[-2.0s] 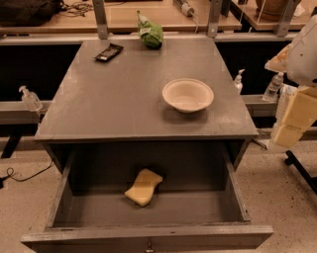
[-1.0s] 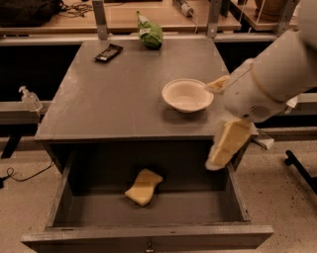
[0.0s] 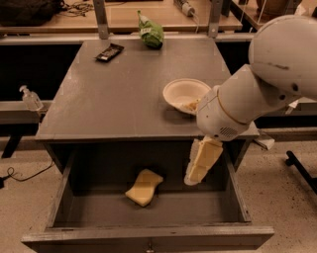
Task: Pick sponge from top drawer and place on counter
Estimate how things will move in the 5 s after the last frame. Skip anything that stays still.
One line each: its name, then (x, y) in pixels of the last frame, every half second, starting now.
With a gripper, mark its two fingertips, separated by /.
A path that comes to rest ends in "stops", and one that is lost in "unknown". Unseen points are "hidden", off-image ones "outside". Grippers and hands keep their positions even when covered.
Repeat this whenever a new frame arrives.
robot gripper: (182, 106)/(190, 183) (164, 126)/(173, 199) (162, 126)/(169, 196) (163, 126)/(169, 188) (165, 121)/(172, 177) (164, 122)/(171, 180) (158, 133)/(164, 192) (153, 157)/(161, 214) (158, 160)/(167, 224) (159, 157)/(169, 228) (160, 162)/(168, 228)

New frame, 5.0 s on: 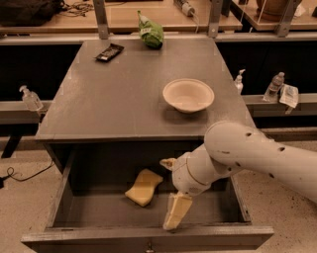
yellow sponge: (144, 187) (144, 187) (144, 187) (144, 187) (144, 187) (144, 187) (144, 187) (144, 187) (142, 189) (141, 192) (139, 195)
robot gripper: (160, 162)/(168, 228) (159, 170)/(168, 228) (158, 171)/(167, 228) (160, 159)/(164, 216) (162, 147)/(164, 219) (160, 149)/(161, 216) (158, 151)/(158, 212) (155, 155)/(155, 213) (153, 162)/(154, 211) (151, 170)/(152, 209) (150, 178)/(151, 206)

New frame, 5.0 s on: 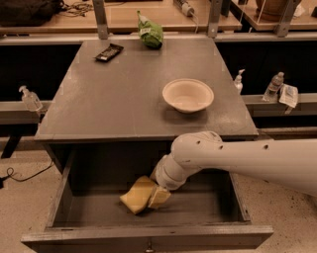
yellow sponge: (139, 195) (138, 191) (137, 188) (136, 183) (135, 176) (133, 167) (131, 156) (120, 131) (117, 110) (119, 103) (119, 103)
robot gripper: (150, 178)/(151, 206) (151, 177)/(152, 199) (151, 175)/(152, 192) (151, 169)/(152, 187) (151, 161)/(153, 180) (149, 150)/(152, 171) (147, 137)/(151, 159) (137, 113)/(142, 133) (134, 94)/(139, 112) (136, 90)/(140, 107) (137, 91)/(140, 108)

